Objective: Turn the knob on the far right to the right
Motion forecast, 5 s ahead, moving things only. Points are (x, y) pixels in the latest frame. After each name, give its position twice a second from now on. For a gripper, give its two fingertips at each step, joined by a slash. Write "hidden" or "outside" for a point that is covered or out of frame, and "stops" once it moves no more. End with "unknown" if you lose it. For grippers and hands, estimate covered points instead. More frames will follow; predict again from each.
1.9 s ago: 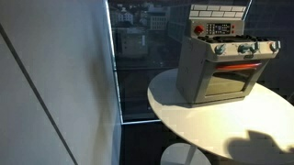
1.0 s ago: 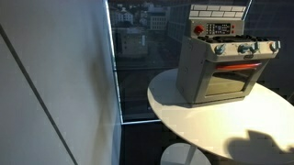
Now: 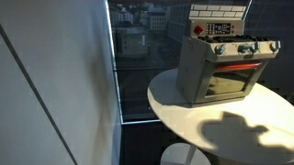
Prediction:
black robot gripper: outside outside outside outside (285, 45)/(292, 49) (276, 44)/(292, 48) (272, 43)/(292, 46) (270, 43)/(290, 46) (269, 42)/(289, 46) (268, 42)/(288, 46) (268, 44)/(287, 48)

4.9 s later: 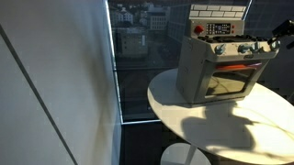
black robot gripper: (268, 44)/(288, 48) (269, 44)/(284, 48) (271, 45)/(280, 48) (272, 46)/(275, 48) (273, 47)/(276, 49) (273, 47)/(276, 49) (273, 47)/(276, 49) (274, 46)/(276, 48) (276, 45)/(276, 48) (277, 45)/(276, 48) outside

